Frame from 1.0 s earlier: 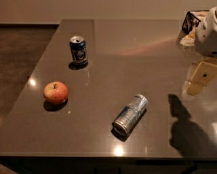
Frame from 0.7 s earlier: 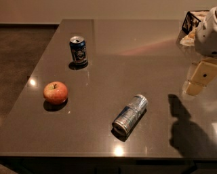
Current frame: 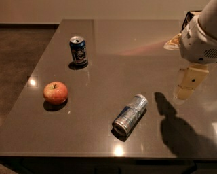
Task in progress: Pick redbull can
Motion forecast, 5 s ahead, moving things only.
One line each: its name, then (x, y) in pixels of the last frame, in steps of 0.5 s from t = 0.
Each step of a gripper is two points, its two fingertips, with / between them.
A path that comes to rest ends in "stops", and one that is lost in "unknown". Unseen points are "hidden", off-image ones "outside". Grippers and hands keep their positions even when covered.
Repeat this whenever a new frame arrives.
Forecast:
silver and blue Red Bull can: (130, 115) (130, 115) (130, 115) (130, 115) (130, 115) (130, 115) (130, 115) (131, 115) (132, 115) (131, 111) (129, 108)
robot gripper: (164, 47)/(178, 103) (146, 58)/(171, 110) (134, 65)/(167, 115) (125, 72)/(165, 120) (117, 83)/(160, 128) (109, 95)/(155, 136) (103, 101)/(151, 139) (112, 104)/(143, 132) (123, 109)/(136, 122) (122, 104)/(135, 118) (121, 100)/(135, 114)

